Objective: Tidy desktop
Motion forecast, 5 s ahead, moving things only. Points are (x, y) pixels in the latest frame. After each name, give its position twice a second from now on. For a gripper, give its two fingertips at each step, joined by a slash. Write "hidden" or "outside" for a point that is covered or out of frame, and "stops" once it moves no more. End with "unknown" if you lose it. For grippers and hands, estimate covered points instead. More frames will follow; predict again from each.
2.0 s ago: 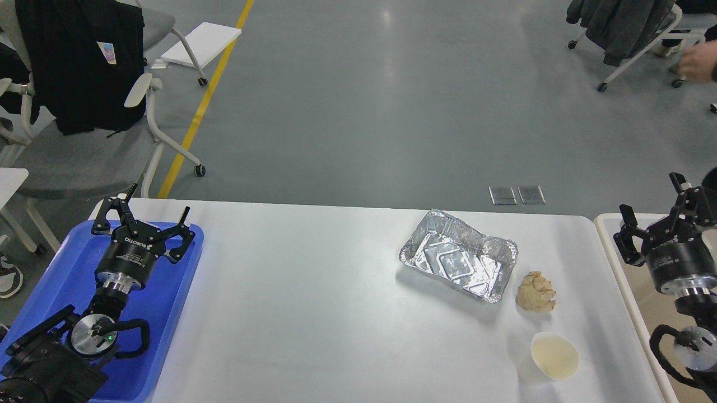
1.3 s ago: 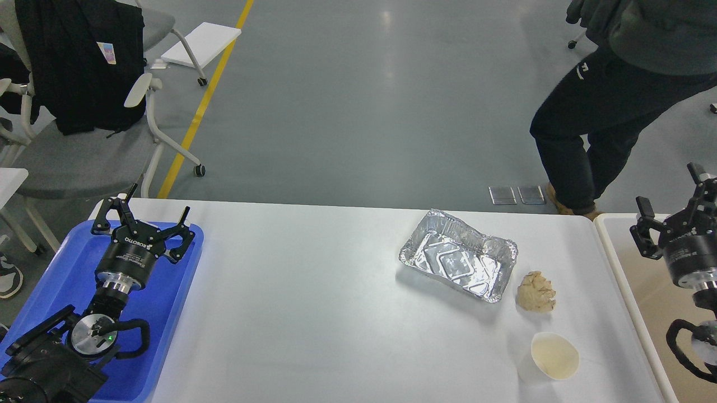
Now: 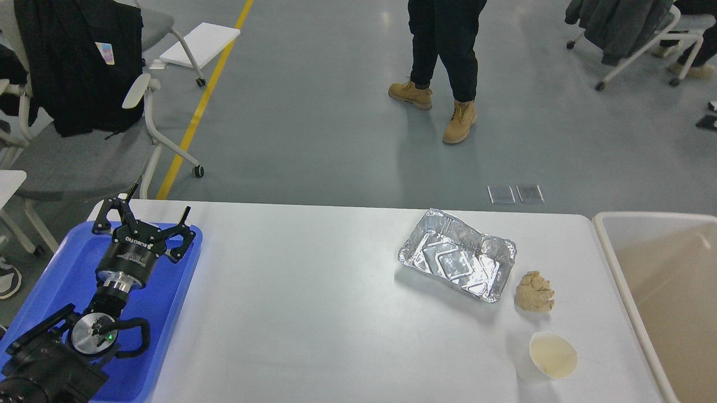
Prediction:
white paper cup: (549, 359) (549, 359) (549, 359) (549, 359) (549, 359) (549, 359) (549, 359) (563, 343) (570, 313) (565, 218) (569, 167)
robot's right gripper: (685, 117)/(709, 151) (562, 169)/(607, 168) (555, 232)/(607, 233) (558, 275)/(611, 284) (560, 324)/(609, 328) (551, 352)/(597, 355) (558, 357)/(568, 357) (571, 341)/(571, 341) (579, 307)/(579, 307) (574, 214)/(574, 214) (579, 162)/(579, 162)

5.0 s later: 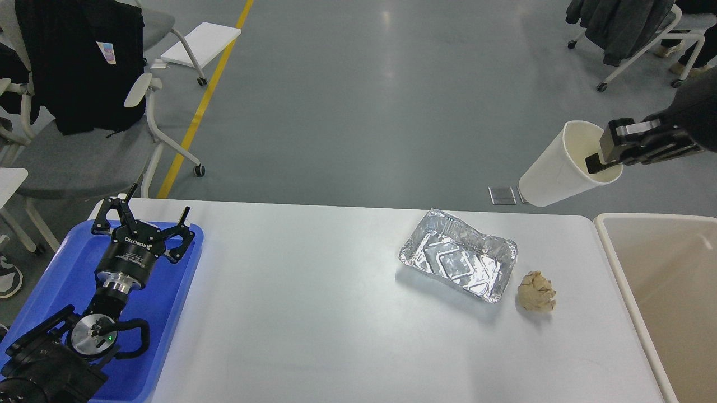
white paper cup: (569, 165) (608, 99) (700, 126) hidden (715, 272) (702, 293) hidden hidden hidden hidden hidden
robot's right gripper: (580, 159)/(580, 159) (637, 82)/(637, 82) outside outside outside outside (704, 287)/outside outside outside outside outside

